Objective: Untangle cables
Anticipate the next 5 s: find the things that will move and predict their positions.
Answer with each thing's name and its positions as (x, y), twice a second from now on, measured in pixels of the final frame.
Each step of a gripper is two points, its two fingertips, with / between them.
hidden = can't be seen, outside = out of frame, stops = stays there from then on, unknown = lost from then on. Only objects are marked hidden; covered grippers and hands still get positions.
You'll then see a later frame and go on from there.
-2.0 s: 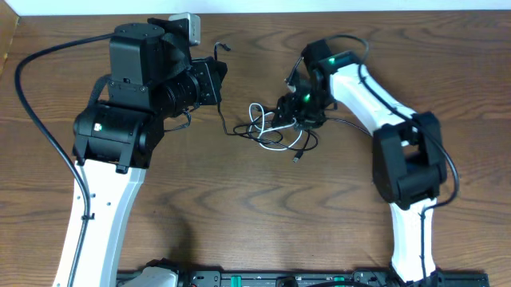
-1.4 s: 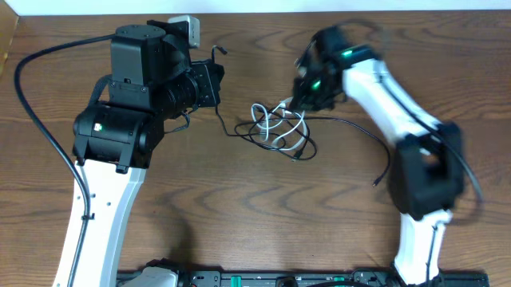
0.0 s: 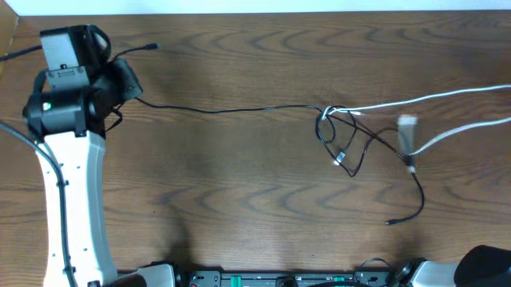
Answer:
white cable: (435, 112) (443, 114) (441, 104) (436, 112) (434, 113) (427, 105) (429, 121) (431, 127) (420, 104) (446, 98) (448, 120)
black cable: (378, 158) (395, 163) (395, 163) (395, 163) (382, 155) (331, 130) (268, 100) (254, 110) (246, 107) (239, 109) (244, 124)
black cable: (255, 112) (321, 122) (321, 122) (321, 122) (317, 118) (302, 96) (307, 115) (321, 129) (321, 126) (354, 120) (358, 153)
robot's left gripper: (127, 79)/(130, 78) (200, 90)/(222, 88) (285, 107)/(311, 106) (327, 122)/(353, 109) (341, 113)/(342, 113) (287, 82)/(288, 81) (217, 62)/(218, 62) (189, 58)/(190, 57) (198, 66)/(199, 65) (160, 67)/(161, 67) (150, 71)/(163, 67)
robot's right gripper: outside (491, 81)/(491, 81) (489, 85)/(489, 85) (489, 87)/(489, 87) (490, 89)/(490, 89) outside outside (505, 93)/(505, 93) (469, 56)/(469, 56) outside outside

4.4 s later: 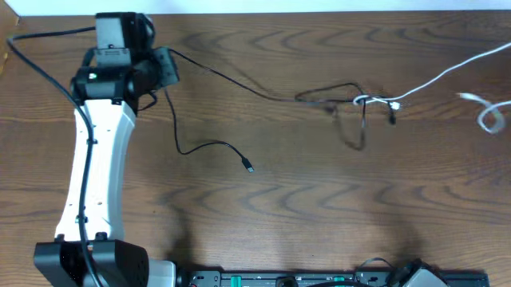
white cable: (447, 92) (442, 121) (476, 116) (472, 119) (467, 122) (461, 122) (445, 111) (391, 102) (302, 118) (288, 119) (275, 119)
black cable: (240, 106) (236, 123) (279, 129) (274, 125) (269, 120) (267, 120) (263, 122) (254, 129) (249, 137) stops
black cable: (355, 112) (347, 155) (399, 145) (399, 146) (399, 147) (392, 144) (358, 131) (289, 106) (222, 81) (229, 84) (237, 87)
robot's left gripper: (167, 67)/(168, 66) (151, 68)/(153, 67) (208, 76)/(238, 78) (316, 101)/(338, 113) (374, 111)/(392, 130) (379, 124)/(397, 139) (338, 128)/(339, 128) (229, 80)/(230, 80) (191, 82)/(192, 82) (234, 73)/(236, 73) (246, 37)/(248, 38)
robot's right gripper: outside outside outside outside outside outside outside outside outside (483, 62)/(497, 71) (398, 55)/(415, 57)

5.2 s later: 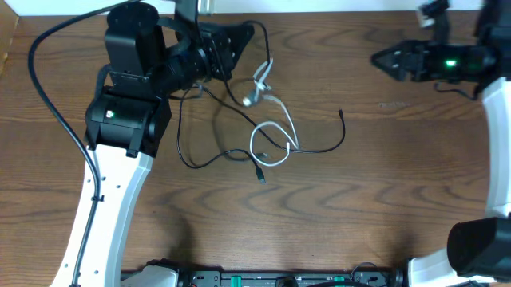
white cable: (270, 120) (270, 116) (270, 116) (270, 116) (269, 117) (271, 117) (279, 114) (293, 106) (359, 71) (457, 94) (499, 109)
black cable: (240, 88) (252, 82) (247, 85) (242, 83) (239, 84) (231, 88) (214, 83) (203, 78) (227, 87) (216, 114) (200, 126)
robot's left gripper: (250, 25)/(252, 26) (258, 27)/(259, 27) (258, 31)/(259, 31) (250, 25)/(251, 25) (243, 26)/(244, 26) (243, 35)/(245, 35) (231, 16)/(232, 16) (180, 3)/(181, 2) (174, 41)/(176, 41) (141, 56)/(143, 55) (146, 61)/(147, 61)
robot's right gripper: (366, 60)/(384, 59) (299, 64)/(316, 60) (271, 76)/(286, 80) (262, 84)/(272, 89) (267, 85)/(276, 89) (280, 92)/(284, 89) (272, 109)/(272, 109) (333, 95)/(333, 95) outside outside outside

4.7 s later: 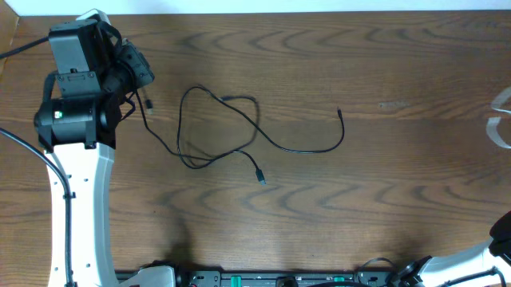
white cable: (500, 118) (498, 103) (497, 89) (495, 83) (494, 90) stops
black cable: (200, 128) (201, 124) (202, 121) (210, 112) (228, 94) (245, 79) (258, 72) (275, 75) (340, 61) (401, 57) (440, 96)
robot's left gripper: (135, 59)/(136, 58) (161, 69)/(162, 68) (182, 71)/(184, 70) (184, 70)/(186, 69) (246, 55)/(247, 55) outside outside outside (217, 1)/outside (214, 48)/(235, 36) (213, 57)/(237, 49)
robot's right gripper: outside outside outside outside (441, 31)/(464, 47) (357, 44)/(380, 42) (279, 69)/(282, 45) (228, 84)/(227, 80) (300, 30)/(300, 30) outside outside

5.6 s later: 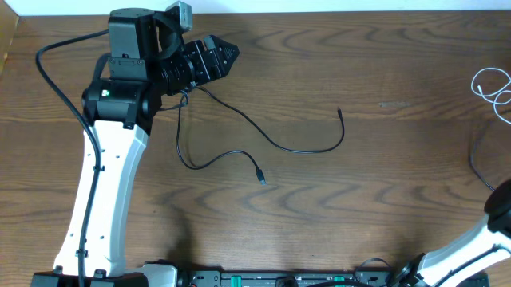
black cable: (246, 137) (246, 137) (246, 137) (246, 137) (248, 133) (231, 92) (235, 91) (247, 100) (255, 104) (258, 105) (252, 118)
robot's left gripper: (213, 59)/(237, 50) (213, 59)/(237, 54) (162, 82)/(192, 78) (169, 114)/(190, 111) (192, 117)/(193, 116) (206, 53)/(206, 52) (220, 57)/(220, 57) (236, 67)/(236, 67) (268, 82)/(268, 82) (268, 82)/(268, 82) (246, 113)/(247, 113)
robot's right gripper: outside outside (355, 35)/(386, 40) (324, 49)/(358, 48) (324, 54)/(358, 54) (303, 56)/(328, 53) (267, 57)/(283, 37) (239, 58)/(246, 27) (252, 22)/(255, 10) (273, 22)/(277, 11) (275, 30)/(287, 38)

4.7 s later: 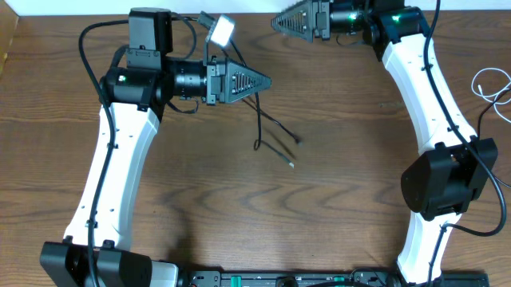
black cable: (259, 105) (239, 116) (218, 114) (222, 103) (224, 97) (229, 104) (242, 111) (258, 103) (321, 57) (408, 39) (445, 67)
robot's left gripper: (268, 81)/(268, 82) (215, 119)/(216, 119) (151, 103)/(152, 103) (162, 58)/(163, 58) (183, 55)/(185, 55) (217, 62)/(219, 63) (234, 75)/(236, 76) (235, 78)/(238, 79) (224, 74)/(249, 89) (230, 73)/(254, 89) (238, 73)/(261, 87)
robot's right gripper: (273, 24)/(278, 21) (278, 39)/(295, 49) (269, 45)/(288, 49) (251, 40)/(266, 38) (267, 25)/(271, 12) (252, 51)/(243, 27) (247, 55)/(237, 26) (239, 39)/(239, 39) outside outside outside

